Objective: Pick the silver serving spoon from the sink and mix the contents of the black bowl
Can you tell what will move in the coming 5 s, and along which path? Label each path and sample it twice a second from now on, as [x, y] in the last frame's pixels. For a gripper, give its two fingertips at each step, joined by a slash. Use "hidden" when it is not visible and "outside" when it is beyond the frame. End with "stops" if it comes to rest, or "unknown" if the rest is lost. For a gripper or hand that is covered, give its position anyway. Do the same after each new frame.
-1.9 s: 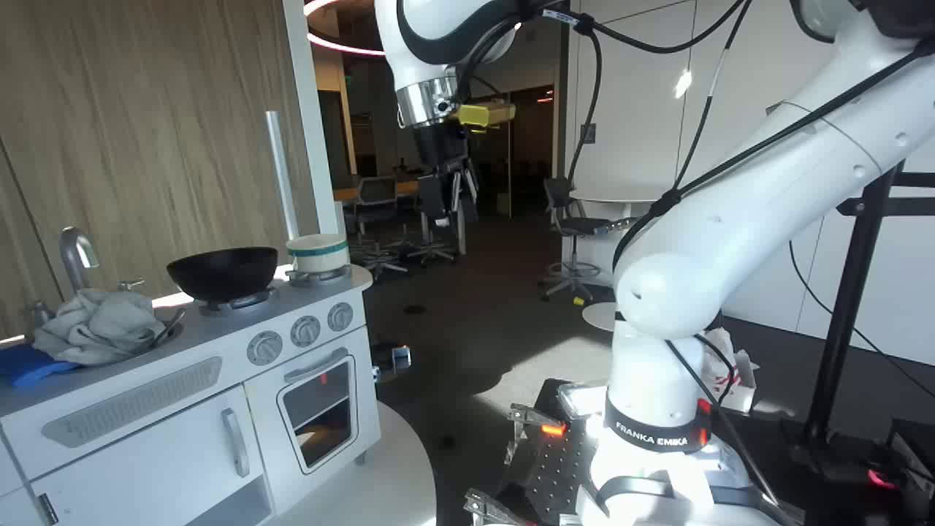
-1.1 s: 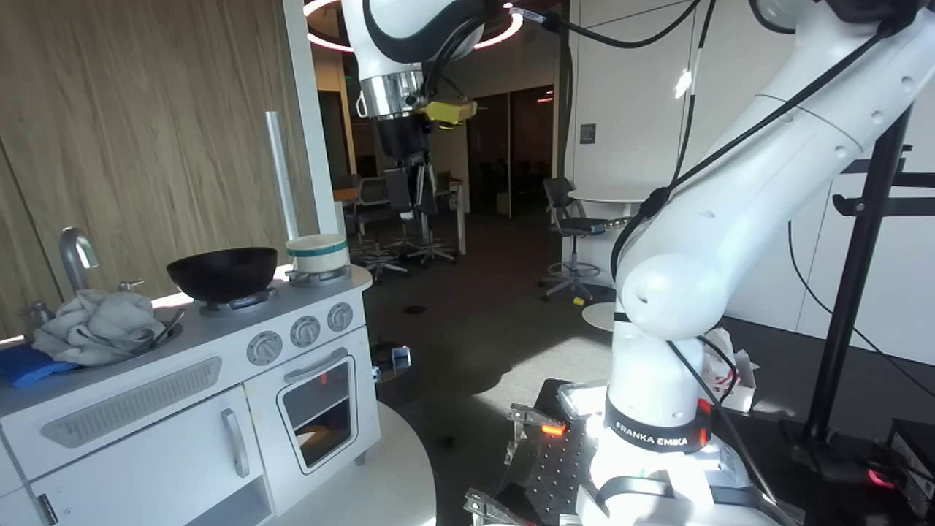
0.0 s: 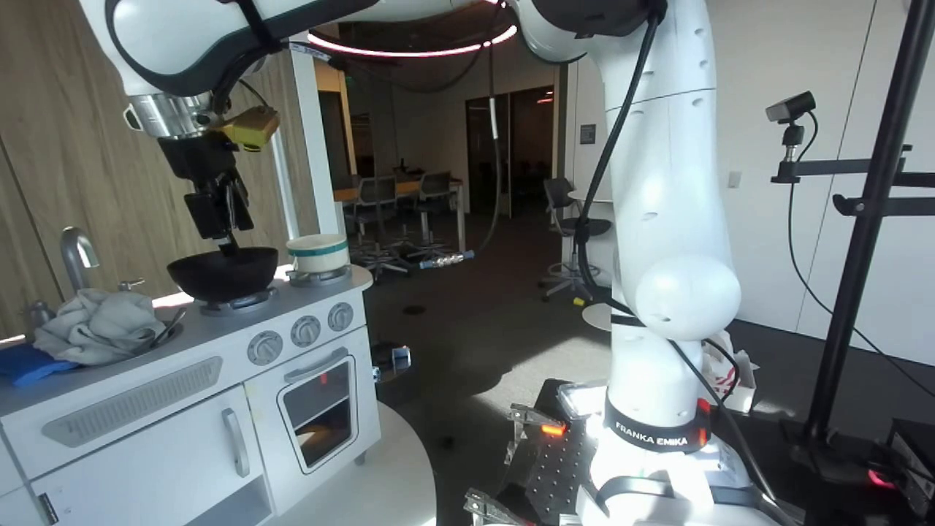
gripper: [246, 228]/[234, 254] [189, 259]/[186, 281] [182, 274]/[187, 290] [182, 281]/[191, 298] [177, 297]/[186, 315] [189, 310]/[197, 326] [195, 327]/[199, 333] [197, 325]/[198, 325] [187, 311]/[193, 323] [187, 312]/[189, 317] [185, 313]/[186, 314]

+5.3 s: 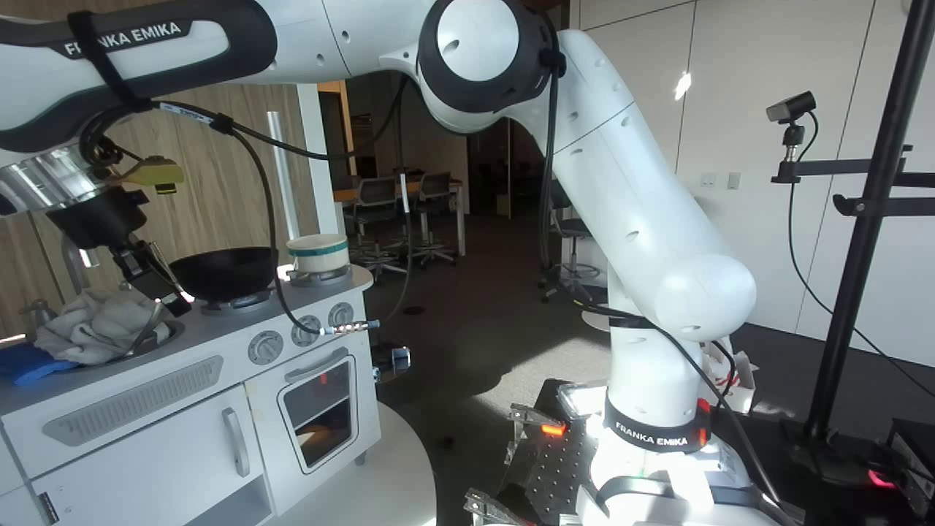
silver serving spoon: [148, 327] [165, 272] [183, 218] [206, 201] [227, 217] [247, 225] [268, 232] [266, 236] [259, 239] [246, 244] [235, 249]
gripper: [183, 309]/[184, 310] [166, 253]/[166, 254] [205, 191]/[205, 193] [253, 178]/[252, 179] [263, 201]/[262, 202] [282, 202]/[282, 203] [301, 213]/[301, 213] [296, 221]/[296, 222] [291, 215]/[291, 216] [276, 228]/[276, 228] [261, 231]/[261, 231]

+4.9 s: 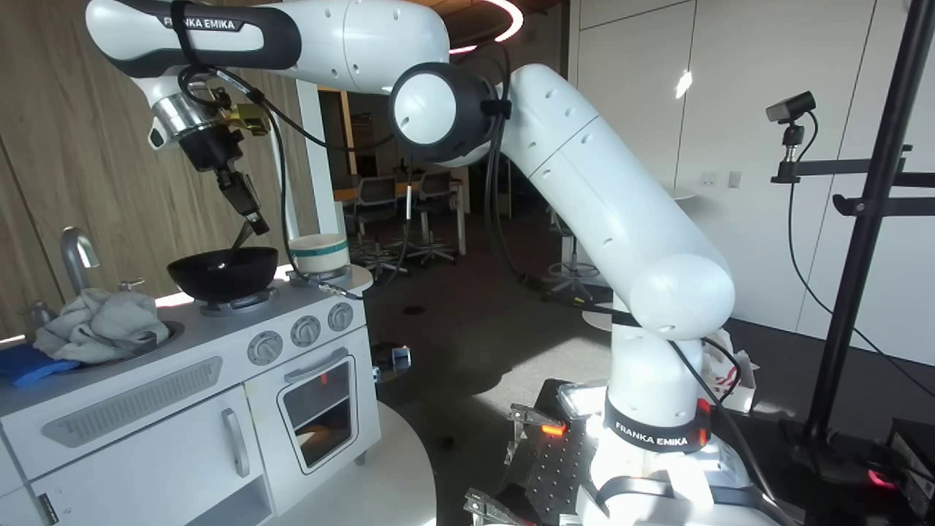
silver serving spoon: [234, 250] [237, 245] [259, 237] [270, 234] [264, 238] [252, 242] [237, 243] [237, 240] [238, 230] [225, 219] [200, 226]
gripper: [265, 232]/[265, 232] [266, 224]/[265, 224] [293, 213]/[293, 213] [307, 211]/[307, 211] [303, 217]/[303, 217] [285, 222]/[285, 222] [265, 223]/[264, 224] [272, 217]/[271, 218] [274, 212]/[273, 213] [265, 190]/[264, 191] [238, 203]/[237, 204]

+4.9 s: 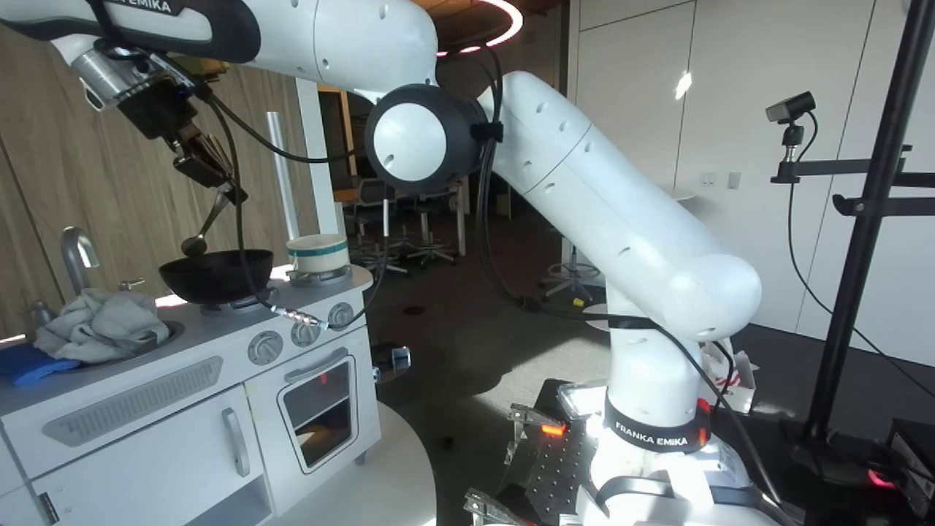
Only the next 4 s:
silver serving spoon: [206, 226] [183, 225] [139, 218] [110, 229] [123, 268] [119, 307] [127, 313] [131, 328] [131, 329]
gripper: [245, 198]/[244, 199] [225, 198]/[225, 199] [181, 182]/[182, 183] [158, 194]/[158, 195] [178, 245]/[178, 246] [170, 278]/[171, 279] [186, 295]/[187, 296] [172, 277]/[174, 289] [178, 251]/[176, 267]

